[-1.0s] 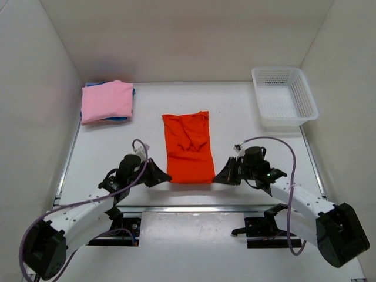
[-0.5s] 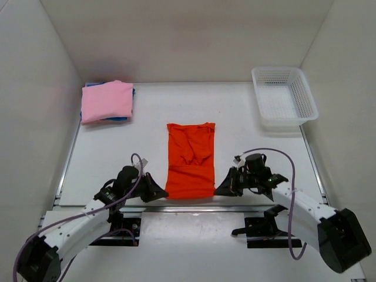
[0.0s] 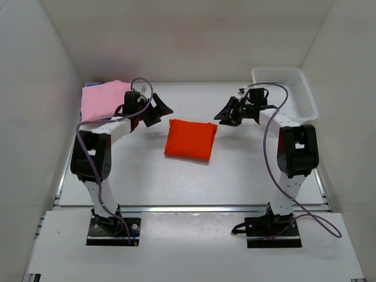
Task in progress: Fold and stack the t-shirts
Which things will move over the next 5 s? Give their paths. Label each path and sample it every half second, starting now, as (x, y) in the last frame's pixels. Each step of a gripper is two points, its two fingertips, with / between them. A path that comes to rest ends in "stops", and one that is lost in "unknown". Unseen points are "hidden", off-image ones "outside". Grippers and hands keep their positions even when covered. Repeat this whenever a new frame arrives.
orange t-shirt: (190, 140) (190, 140) (188, 140) (179, 134) (139, 96) (126, 96) (115, 90) (110, 88) (109, 93) stops
robot's left gripper: (162, 120)/(172, 112) (161, 140)/(174, 135) (169, 137)/(177, 137) (165, 128)/(165, 128) (141, 85)/(141, 85) (118, 84)/(118, 84) (102, 79)/(102, 79) (92, 78)/(92, 78) (91, 90)/(91, 90) (87, 88)/(102, 79) (134, 132)/(151, 129)
robot's right gripper: (214, 119)/(219, 123) (218, 128)/(223, 131) (222, 125)/(226, 128) (224, 125)/(226, 127) (216, 127)/(218, 129) (212, 131)/(214, 132) (209, 135)/(212, 136) (208, 136)/(210, 138) (206, 143)/(208, 144) (215, 151)/(218, 153) (236, 146)/(239, 147)

